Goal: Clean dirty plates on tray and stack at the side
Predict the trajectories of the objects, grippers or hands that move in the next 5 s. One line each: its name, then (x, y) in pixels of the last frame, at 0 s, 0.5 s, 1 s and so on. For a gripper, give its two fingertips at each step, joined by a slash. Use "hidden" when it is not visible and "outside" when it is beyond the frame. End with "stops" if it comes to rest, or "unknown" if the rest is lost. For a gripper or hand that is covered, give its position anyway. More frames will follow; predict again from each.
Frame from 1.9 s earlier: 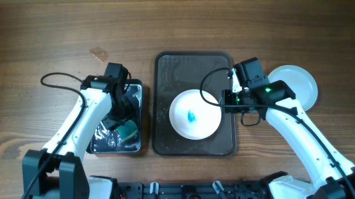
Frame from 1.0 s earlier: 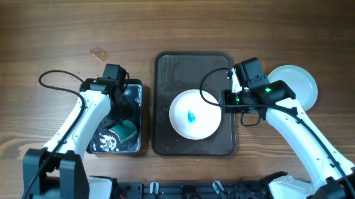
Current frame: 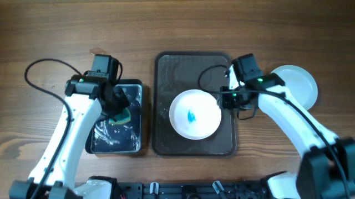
white plate: (195, 114) (192, 111) (191, 111) (192, 109) (192, 108) (192, 108) (190, 108) (191, 108) (190, 108) (190, 108) (196, 112)
green and yellow sponge: (120, 116) (158, 97) (188, 109) (190, 111) (206, 114) (183, 117) (190, 111) (195, 116) (161, 115) (121, 128) (124, 128)
robot's left gripper: (116, 109)/(116, 109) (151, 96)/(151, 96) (196, 110)/(196, 110) (173, 112)/(173, 112) (207, 110)/(207, 110) (181, 118)/(181, 118) (190, 106)/(190, 106) (192, 117)/(192, 117) (159, 105)/(159, 105) (117, 120)/(117, 120) (110, 119)/(125, 109)
robot's right gripper: (218, 104)/(227, 104) (214, 109)/(215, 109) (214, 109)/(215, 109) (214, 109)/(214, 109) (215, 109)/(215, 109) (215, 109)/(215, 109) (214, 109)/(214, 109) (214, 109)/(214, 109) (214, 109)/(214, 109) (214, 109)/(214, 109) (221, 111)/(221, 111)

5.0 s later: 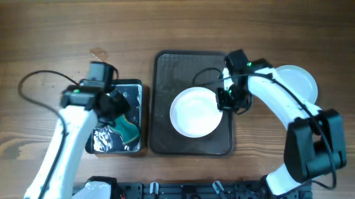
white plate: (196, 112) (150, 103) (139, 90) (128, 78) (125, 77) (125, 76) (125, 76) (126, 79) (174, 68) (256, 63) (295, 88)
robot's left gripper: (110, 119)/(125, 109) (74, 118)/(96, 95) stops
robot's right gripper: (221, 111)/(221, 111) (175, 93)/(175, 93) (149, 77)/(149, 77) (150, 72)/(150, 72) (145, 73)/(146, 73) (145, 73)/(146, 73) (145, 73)/(145, 72) (145, 73)/(145, 72) (190, 57)/(190, 57) (314, 66)/(314, 67) (308, 102)/(315, 114)

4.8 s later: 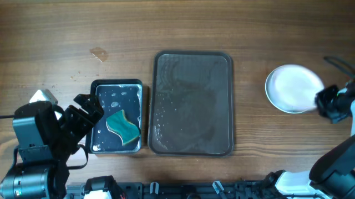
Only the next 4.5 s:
robot's left gripper: (73, 121)/(95, 98) (73, 121)/(95, 98) (73, 121)/(95, 98) (73, 121)/(95, 98) (73, 121)/(95, 98) (73, 121)/(95, 98) (73, 121)/(96, 98) (81, 107)/(102, 96) (97, 109)/(118, 103) (99, 108)/(120, 103)
robot's right gripper: (313, 104)/(317, 111) (274, 84)/(287, 90) (243, 124)/(269, 112) (239, 127)/(269, 105) (230, 120)/(257, 103) (228, 116)/(256, 99) stops

